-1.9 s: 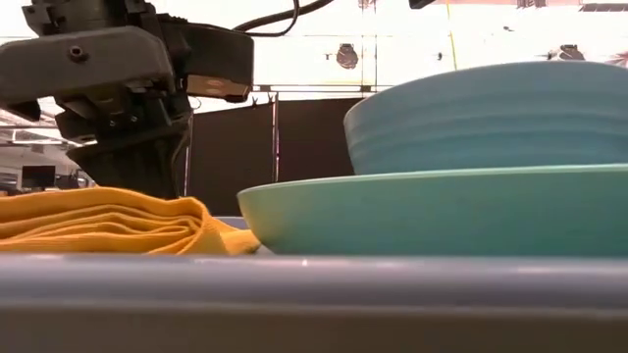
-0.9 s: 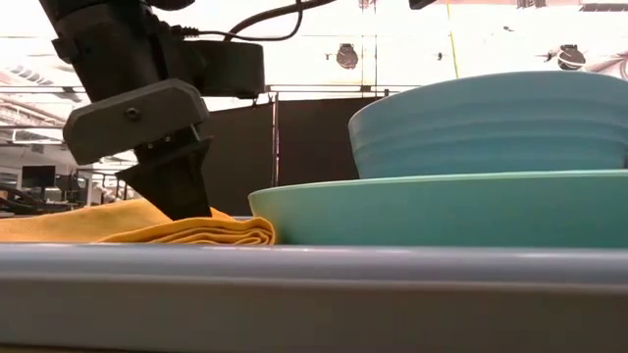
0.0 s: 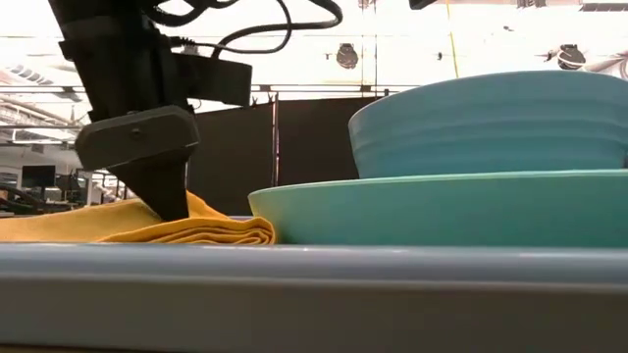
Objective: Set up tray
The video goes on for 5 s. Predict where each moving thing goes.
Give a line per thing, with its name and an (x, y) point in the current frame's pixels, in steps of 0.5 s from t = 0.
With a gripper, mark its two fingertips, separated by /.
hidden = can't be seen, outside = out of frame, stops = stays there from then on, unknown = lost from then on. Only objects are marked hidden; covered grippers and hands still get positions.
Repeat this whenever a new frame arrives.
robot's left gripper: (185, 227)/(185, 227) (223, 230)/(223, 230) (244, 232)/(244, 232) (249, 235)/(249, 235) (219, 224)/(219, 224) (227, 237)/(227, 238) (230, 242)/(230, 242) (231, 237)/(232, 238) (231, 156)/(234, 156) (141, 127)/(144, 126) (93, 121)/(93, 120)

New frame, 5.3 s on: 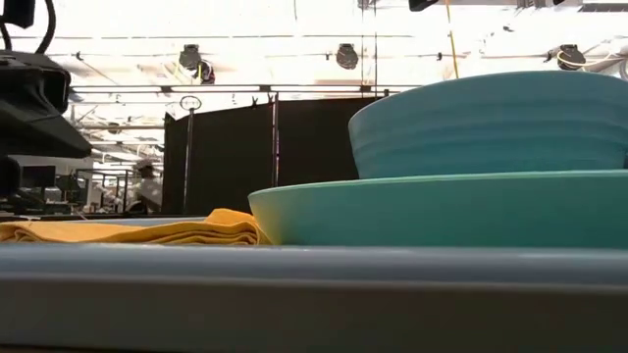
yellow folded napkin: (132, 230) (132, 230) (132, 230) (132, 230) (132, 230) (134, 230) (141, 230) (145, 231) (138, 232) (127, 233) (110, 235)
green plate: (486, 214) (486, 214) (486, 214) (486, 214) (486, 214) (488, 214) (496, 214) (506, 213) (505, 213) (499, 213) (485, 214)
blue ribbed bowl: (498, 135) (498, 135) (498, 135) (498, 135) (498, 135) (499, 135) (508, 134) (519, 130) (520, 128) (514, 127) (501, 125)
robot's left gripper: (85, 151)/(85, 150) (67, 219)/(68, 216) (87, 218)/(94, 199) (101, 222)/(116, 190) (111, 236)/(128, 205) (130, 236)/(146, 203) (134, 244)/(148, 222) (137, 240)/(141, 233) (130, 246)/(132, 244) (115, 250)/(117, 247) (98, 252)/(100, 249)

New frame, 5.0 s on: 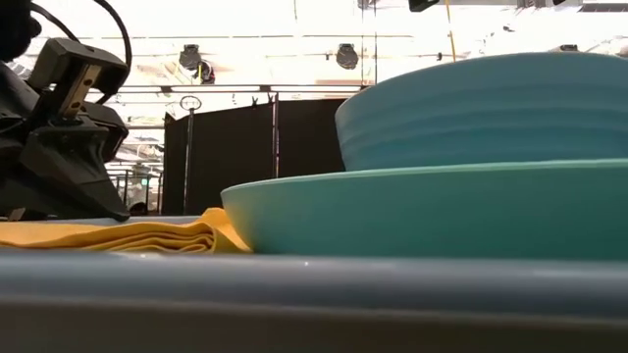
yellow folded napkin: (110, 235) (95, 244) (80, 254) (68, 261) (62, 263) (55, 264) (45, 263) (54, 250) (58, 253) stops
gray-blue tray: (309, 298) (304, 304) (299, 309) (294, 314) (291, 316) (289, 318) (285, 318) (292, 308) (296, 309) stops
green plate: (485, 214) (470, 219) (455, 224) (442, 228) (436, 231) (430, 233) (420, 233) (420, 221) (420, 224) stops
blue ribbed bowl: (501, 125) (485, 119) (469, 113) (455, 108) (449, 106) (442, 104) (433, 102) (431, 102) (430, 109) (429, 114) (429, 114)
robot's left gripper: (98, 252)/(100, 249) (74, 251)/(77, 248) (41, 258)/(44, 255) (16, 259)/(19, 256) (6, 257)/(8, 255) (6, 255)/(8, 253) (0, 251)/(2, 248) (27, 245)/(36, 230) (53, 210)/(57, 196) (94, 42)/(88, 21) (88, 2)/outside

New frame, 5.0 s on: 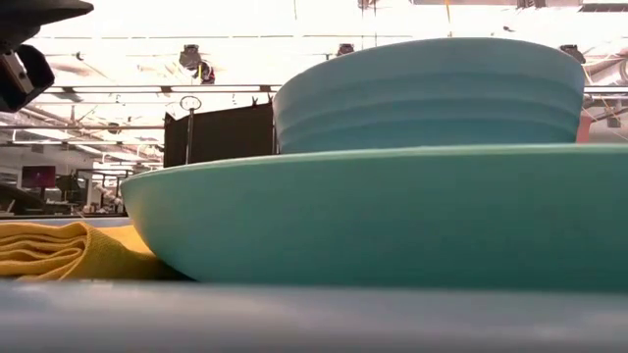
gray-blue tray: (299, 310) (299, 310) (299, 310) (299, 310) (299, 310) (299, 310) (299, 310) (299, 310) (300, 309) (304, 305) (310, 298)
green plate: (420, 227) (420, 227) (420, 227) (420, 227) (420, 227) (420, 227) (420, 227) (420, 227) (419, 227) (413, 224) (401, 218)
blue ribbed bowl: (429, 114) (429, 114) (429, 114) (429, 114) (429, 114) (429, 114) (429, 114) (429, 114) (427, 115) (419, 119) (402, 126)
pink cup: (553, 163) (553, 163) (553, 163) (553, 163) (553, 163) (553, 163) (553, 163) (553, 163) (552, 163) (546, 164) (533, 166)
robot's left gripper: (88, 2)/outside outside outside outside outside outside outside outside outside outside outside

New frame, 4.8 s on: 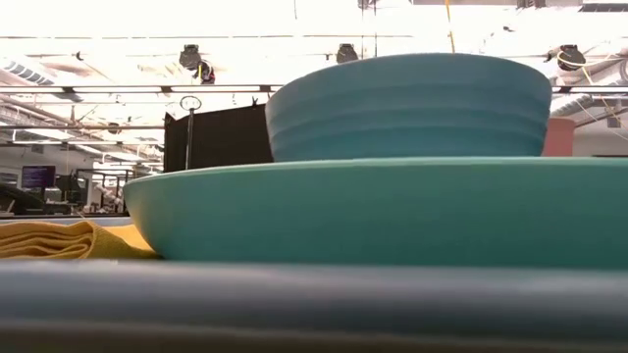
yellow folded napkin: (63, 246) (61, 241) (63, 235) stops
gray-blue tray: (308, 300) (312, 294) (314, 287) (314, 282) stops
green plate: (406, 220) (392, 216) (378, 213) (362, 212) (349, 211) stops
blue ribbed bowl: (408, 124) (391, 130) (369, 140) (359, 144) (350, 147) stops
pink cup: (539, 165) (524, 167) (492, 171) (481, 172) (473, 173) stops

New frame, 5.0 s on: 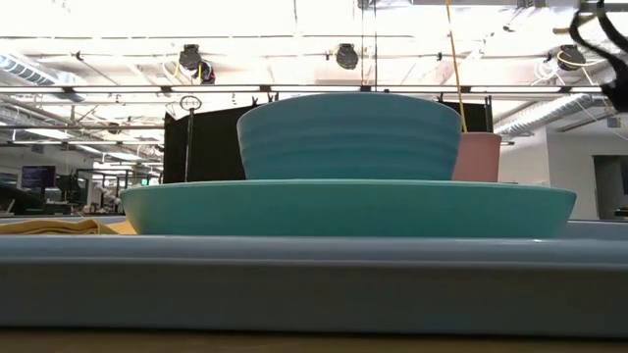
robot's right gripper: outside outside outside outside outside outside outside (596, 31)/(597, 40) outside outside outside

